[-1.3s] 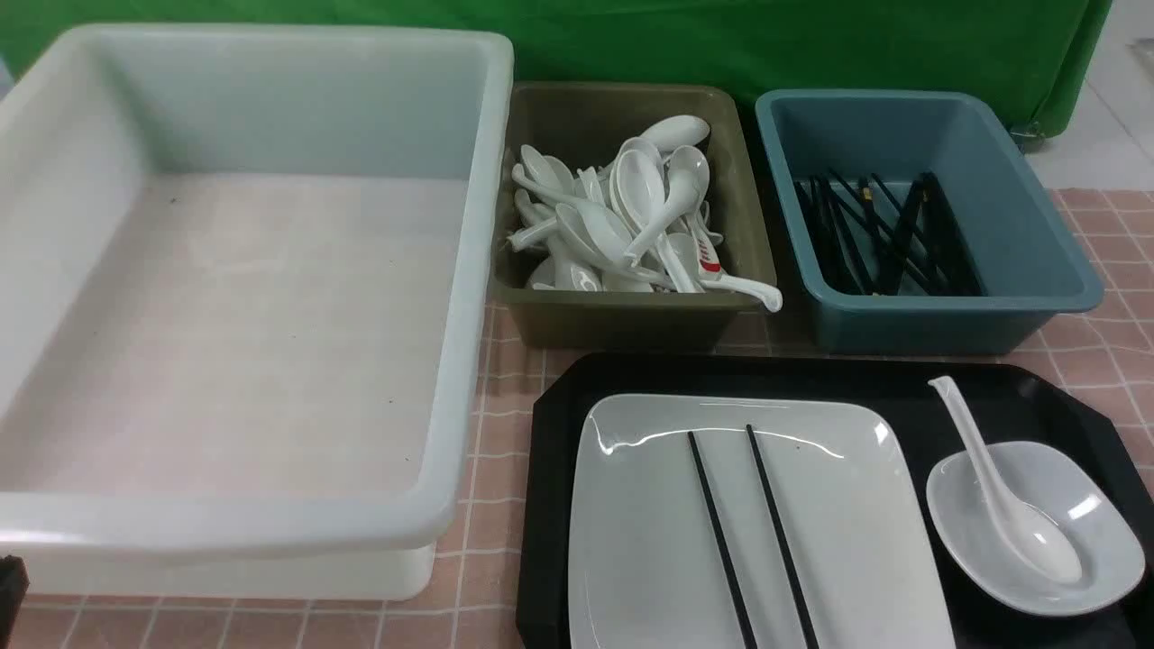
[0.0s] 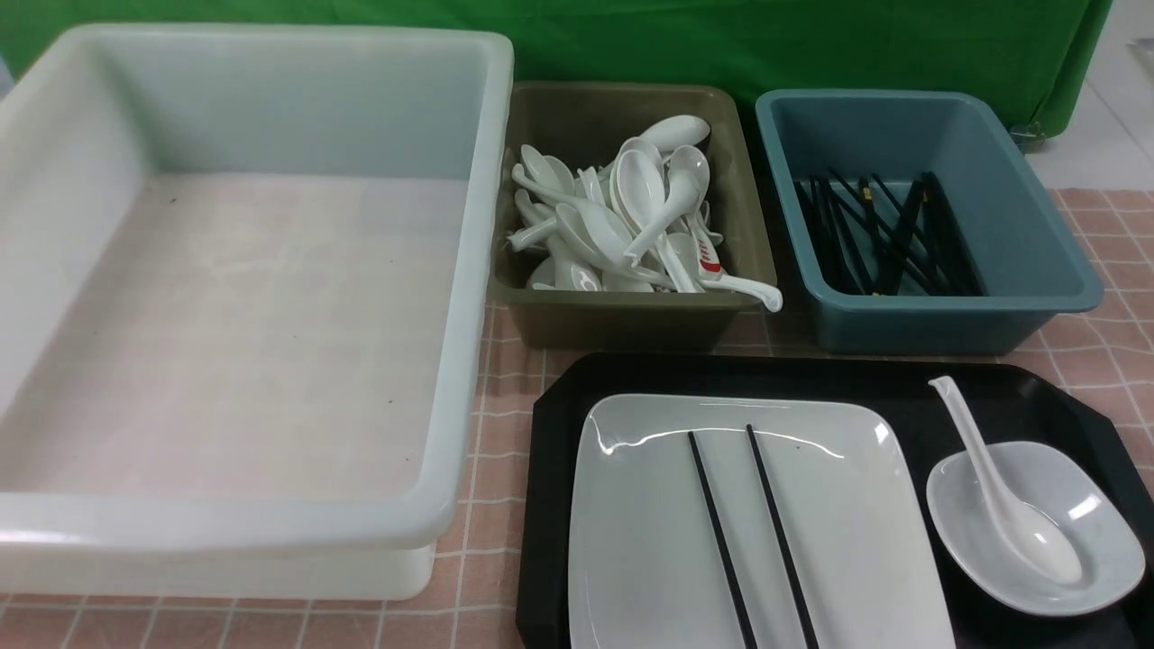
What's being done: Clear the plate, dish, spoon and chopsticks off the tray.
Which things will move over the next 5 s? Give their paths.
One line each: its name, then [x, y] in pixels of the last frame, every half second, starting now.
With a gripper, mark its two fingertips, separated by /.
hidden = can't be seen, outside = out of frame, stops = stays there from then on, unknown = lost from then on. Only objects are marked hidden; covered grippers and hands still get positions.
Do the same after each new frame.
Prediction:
white soup spoon: [1013, 496] [1013, 496] [1013, 496] [1013, 496] [1013, 496] [1028, 460] [906, 336] [690, 201] [660, 227] stops
small white dish: [1037, 528] [1037, 528] [1037, 528] [1037, 528] [1037, 528] [1037, 528] [1037, 528] [1037, 528] [1037, 528] [1037, 528] [1046, 506]
robot's left gripper: outside outside [185, 427]/[186, 427] [544, 425]/[544, 425] [778, 352]/[779, 352] [781, 342]/[782, 342] [547, 170]/[548, 171] [508, 245]/[509, 245] [549, 324]/[550, 325] [680, 443]/[681, 444] [725, 417]/[726, 419]
robot's right gripper: outside outside outside [994, 371]/[1054, 356] [935, 375]/[999, 362] [972, 376]/[992, 372] [870, 125]/[889, 124] [666, 72]/[705, 75] [924, 140]/[929, 138] [981, 535]/[1031, 493] [959, 556]/[1010, 507]

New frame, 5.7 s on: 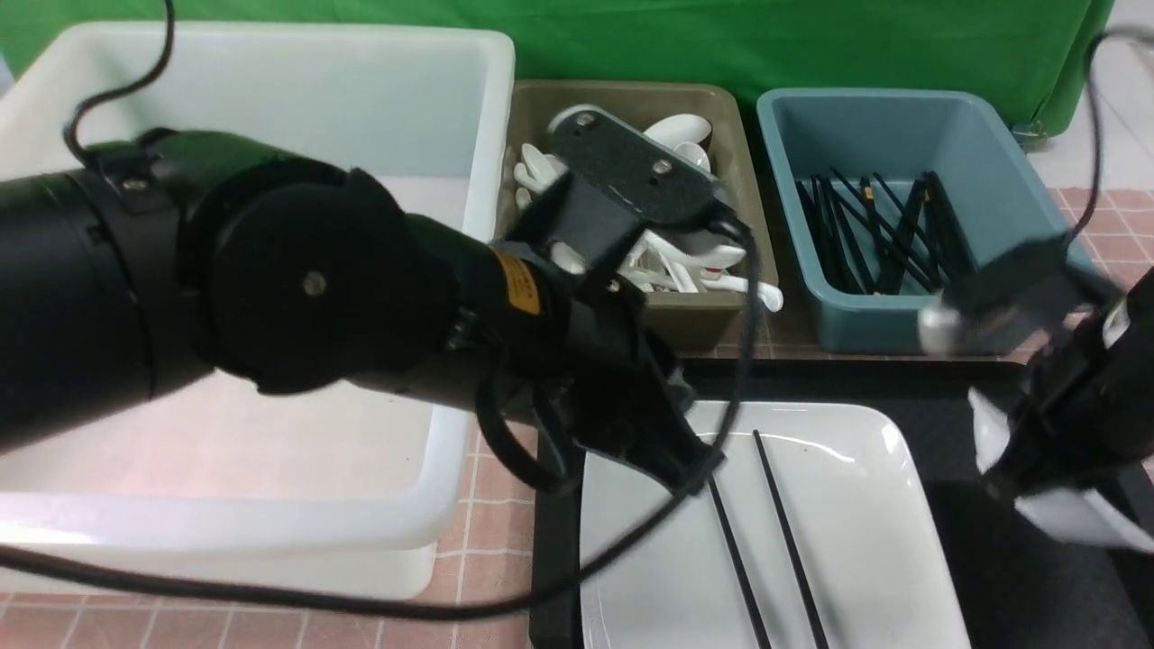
small white dish: [1058, 476] [570, 218] [377, 333] [351, 420] hidden hidden hidden hidden hidden [319, 443] hidden
black chopstick: [738, 562] [738, 562] [738, 562] [738, 562] [738, 562] [738, 562] [738, 562] [738, 562] hidden [938, 283] [904, 152]
black chopstick: [795, 557] [795, 557] [795, 557] [795, 557] [795, 557] [795, 557] [795, 557] hidden hidden [954, 270] [911, 148]
robot's left gripper: [689, 405]/[690, 406] [240, 230]/[242, 230] [97, 371]/[99, 371] [101, 389]/[103, 389] [337, 391]/[337, 391] [734, 528]/[743, 531] [756, 613]/[852, 638] outside outside [893, 391]/[913, 397] [947, 78]/[965, 80]
robot's right gripper: [1010, 434]/[1019, 427] [614, 105]/[624, 96] [325, 305]/[334, 296] [311, 381]/[349, 343] [626, 78]/[630, 75] outside outside outside outside outside outside

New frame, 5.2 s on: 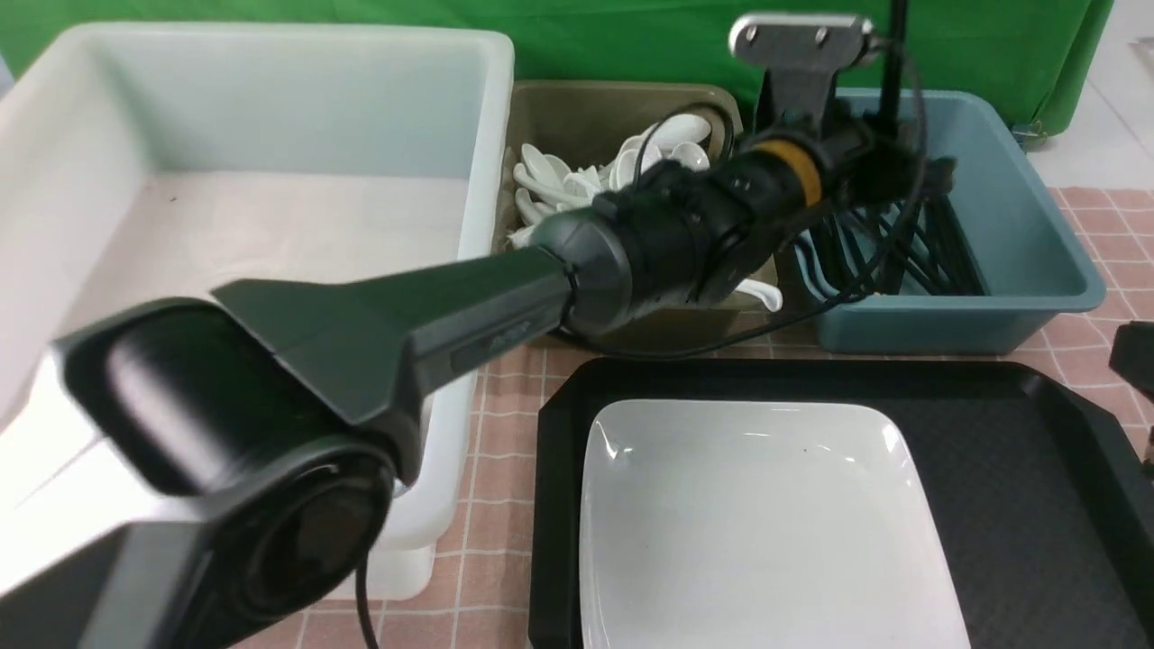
black chopstick: [891, 99] [871, 126] [864, 175] [856, 225] [855, 234] stops
black chopstick: [894, 99] [875, 126] [873, 177] [871, 228] [871, 238] stops
white square plate: [765, 544] [765, 544] [765, 544] [765, 544] [765, 544] [765, 544] [765, 544] [765, 544] [765, 544] [772, 529] [790, 492]
robot's left gripper: [896, 135]/[911, 137] [865, 215]/[878, 218] [816, 222]/[873, 244] [727, 245]/[731, 247] [624, 379]/[626, 380] [604, 398]/[641, 417] [600, 403]/[605, 405] [534, 380]/[534, 380] [486, 575]/[486, 575] [488, 564]/[488, 564] [488, 563]/[488, 563]
robot's right gripper: outside outside outside outside outside [1140, 445]/[1145, 442] [1152, 512]/outside [1029, 575]/[1045, 576] [948, 646]/outside [936, 630]/[978, 639] [965, 566]/[984, 570]

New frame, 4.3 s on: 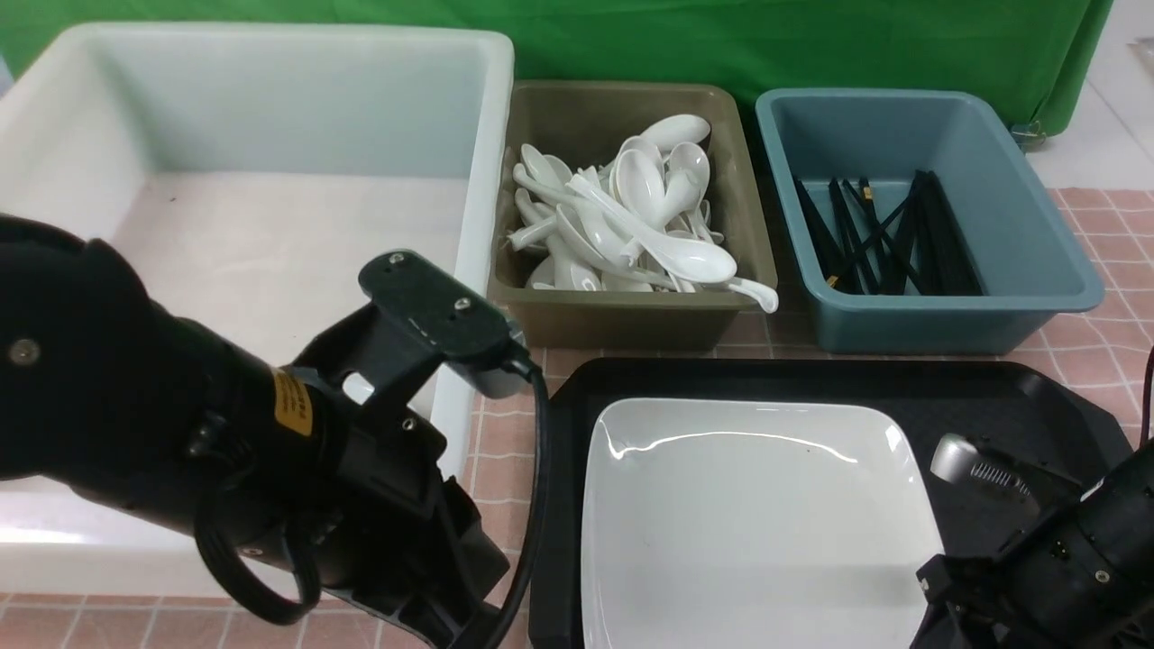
small white dish: hidden hidden hidden [319, 443] [319, 443] [319, 443] [319, 443] [318, 445] [319, 453] [332, 463] [332, 463]
white square plate: [765, 544] [783, 507] [801, 470] [814, 387] [597, 167] [265, 80] [257, 135] [297, 230] [245, 323] stops
robot's left gripper: [489, 568]/[489, 568] [488, 563]/[488, 563] [490, 557]/[490, 558] [481, 503]/[482, 503] [139, 199]/[141, 200] outside outside outside outside [167, 325]/[168, 326] [179, 443]/[181, 443]
robot's right gripper: [927, 639]/outside [943, 610]/[971, 617] [994, 500]/[1004, 502] [1065, 373]/[1076, 374] [845, 79]/[855, 82] [447, 3]/[457, 8] [441, 129]/[449, 134] [435, 136]/[457, 148] [432, 129]/[454, 143] outside outside

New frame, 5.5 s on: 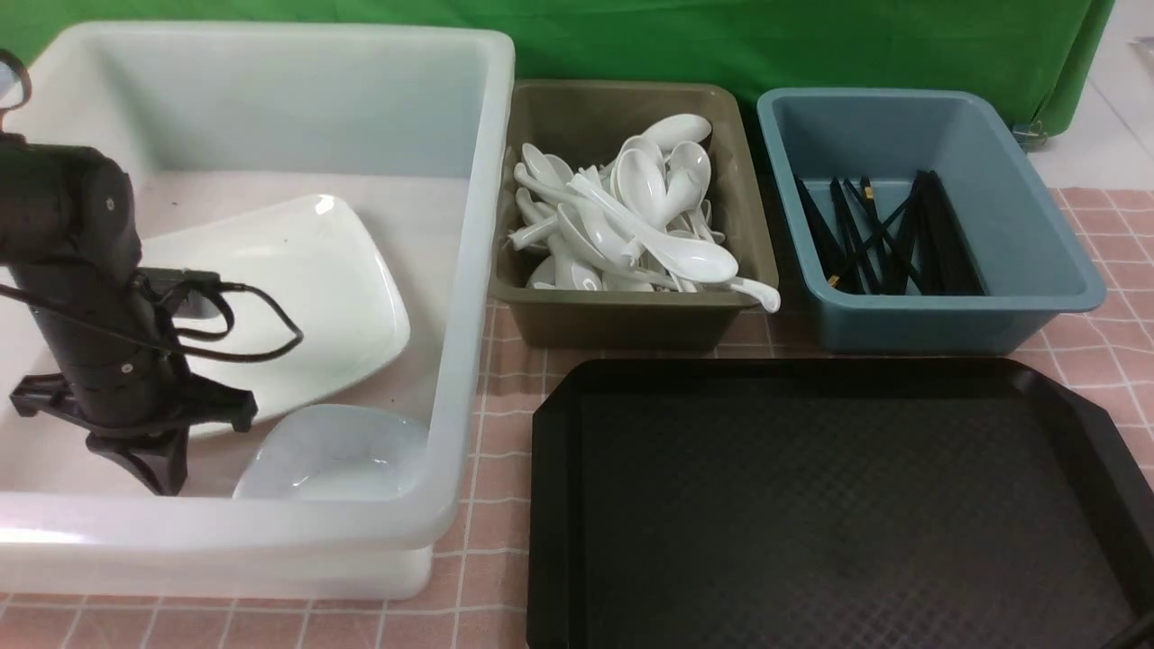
white square plate: [242, 319] [258, 254] stops
robot's left gripper: [174, 482]/[176, 482] [194, 377]/[195, 377] [183, 191]/[185, 191] [83, 193]/[85, 193] [13, 412]/[15, 413] [11, 434]/[14, 434] [10, 431]/[12, 431] outside [6, 564]/[10, 565] [14, 577]/[18, 577] [14, 578]/[18, 578]

